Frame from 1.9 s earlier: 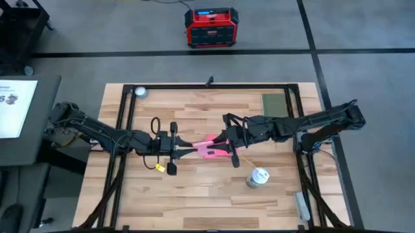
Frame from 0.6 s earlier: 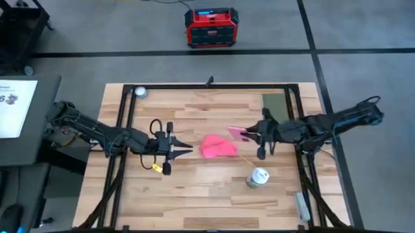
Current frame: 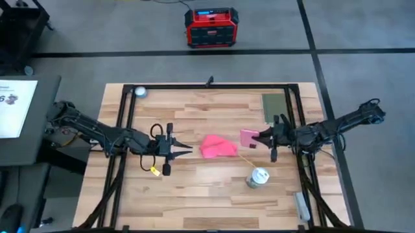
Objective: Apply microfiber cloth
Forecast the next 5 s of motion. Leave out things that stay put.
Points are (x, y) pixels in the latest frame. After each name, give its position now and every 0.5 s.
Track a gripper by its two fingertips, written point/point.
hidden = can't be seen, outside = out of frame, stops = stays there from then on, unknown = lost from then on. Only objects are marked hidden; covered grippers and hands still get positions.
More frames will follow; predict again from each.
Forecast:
left gripper: (193, 148)/(193, 151) (186, 148)/(186, 151) (179, 148)/(179, 151) (172, 148)/(172, 151) (172, 148)/(171, 152) (172, 149)/(171, 153) (172, 150)/(171, 153) (172, 150)/(171, 153) (181, 153)/(181, 156) (197, 158)/(197, 162) (213, 163)/(213, 167)

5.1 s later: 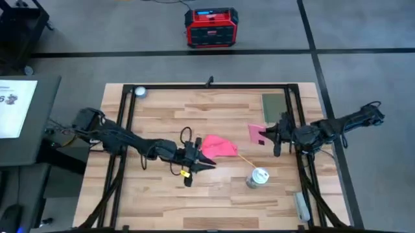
pink phone: (257, 135) (261, 141) (265, 146) (268, 163) (263, 172) (253, 164) (257, 151) stops
can with yellow straw: (257, 178) (257, 178) (257, 178) (256, 179) (251, 183) (246, 186) stops
left gripper: (217, 164)/(216, 168) (227, 166)/(226, 169) (237, 169)/(236, 171) (239, 170)/(238, 172) (238, 169)/(238, 171) (237, 164)/(236, 166) (229, 179)/(228, 181) (231, 157)/(230, 159) (229, 161)/(228, 163) (226, 169)/(225, 171) (224, 179)/(222, 181)
right gripper: (260, 133)/(258, 132) (264, 138)/(262, 138) (267, 144)/(265, 144) (268, 157)/(266, 158) (262, 166)/(260, 167) (253, 158)/(251, 159) (258, 148)/(256, 148) stops

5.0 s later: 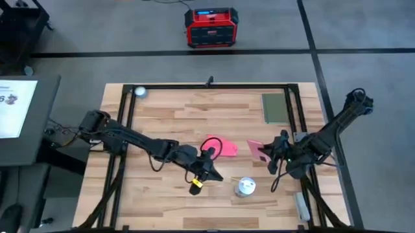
pink phone: (258, 151) (258, 151) (258, 151) (258, 151) (257, 144) (256, 143) stops
left gripper: (224, 179)/(222, 181) (226, 174)/(225, 176) (228, 166)/(226, 168) (231, 153)/(231, 155) (230, 162)/(230, 164) (230, 158)/(229, 160) (229, 156)/(228, 158) (226, 164)/(225, 166) (229, 181)/(227, 183) (235, 187)/(234, 189) (242, 175)/(241, 177)
right gripper: (259, 148)/(257, 148) (259, 148)/(257, 148) (259, 148)/(257, 148) (259, 148)/(257, 148) (257, 141)/(255, 142) stops

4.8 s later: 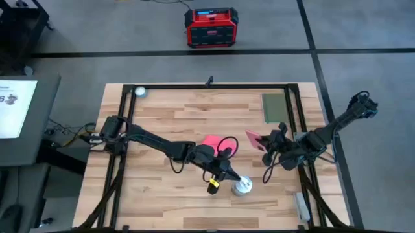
pink phone: (255, 141) (255, 141) (255, 141) (251, 134) (247, 126) (243, 122) (239, 125) (236, 127) (235, 127) stops
left gripper: (241, 178)/(240, 180) (244, 171)/(243, 173) (244, 160)/(243, 162) (243, 161)/(241, 163) (241, 162)/(240, 164) (241, 163)/(239, 165) (239, 161)/(237, 163) (237, 159)/(235, 161) (239, 161)/(237, 163) (244, 166)/(242, 168) (246, 169)/(244, 171)
right gripper: (257, 138)/(255, 139) (257, 138)/(255, 139) (257, 138)/(255, 139) (254, 131)/(252, 132) (251, 124)/(249, 124) (248, 120)/(246, 120) (243, 122)/(241, 122) (239, 123)/(237, 123) (238, 124)/(236, 124) stops

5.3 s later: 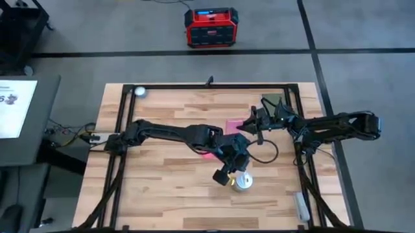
pink phone: (234, 131) (234, 131) (235, 132) (235, 133) (236, 133) (236, 133) (235, 133) (235, 134) (235, 134) (239, 132) (243, 131)
right gripper: (238, 127)/(236, 127) (238, 127)/(236, 127) (239, 129)/(237, 129) (239, 129)/(237, 129) (239, 129)/(237, 129) (239, 129)/(237, 129) (239, 130)/(237, 130) (239, 130)/(237, 130) (239, 130)/(237, 130) (243, 129)/(241, 129) (246, 128)/(244, 128)

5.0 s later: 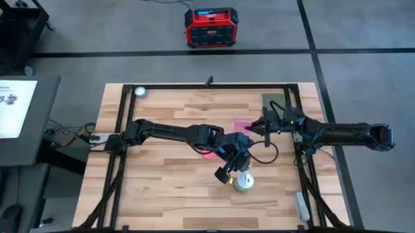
pink phone: (243, 131) (243, 132) (243, 132) (243, 133) (243, 134) (244, 135) (244, 135) (244, 136) (243, 130) (236, 120) (228, 116)
pink microfiber cloth: (218, 147) (217, 146) (213, 142) (212, 141) (211, 140) (211, 140) (210, 140) (213, 139) (216, 136) (221, 132) (222, 129)
left gripper: (249, 168)/(244, 172) (250, 169)/(245, 172) (246, 169)/(243, 171) (236, 162)/(233, 164) (225, 154)/(223, 156) (216, 147)/(214, 149) (214, 147)/(212, 148) (213, 145)/(211, 146) (214, 139)/(212, 140) (217, 135)/(217, 137) (218, 134)/(218, 136)
right gripper: (246, 128)/(244, 128) (246, 129)/(244, 129) (246, 129)/(244, 129) (247, 130)/(245, 130) (247, 131)/(245, 131) (248, 132)/(246, 132) (248, 133)/(245, 133) (248, 133)/(246, 133) (247, 128)/(245, 127) (240, 119)/(239, 120) (233, 115)/(231, 117)

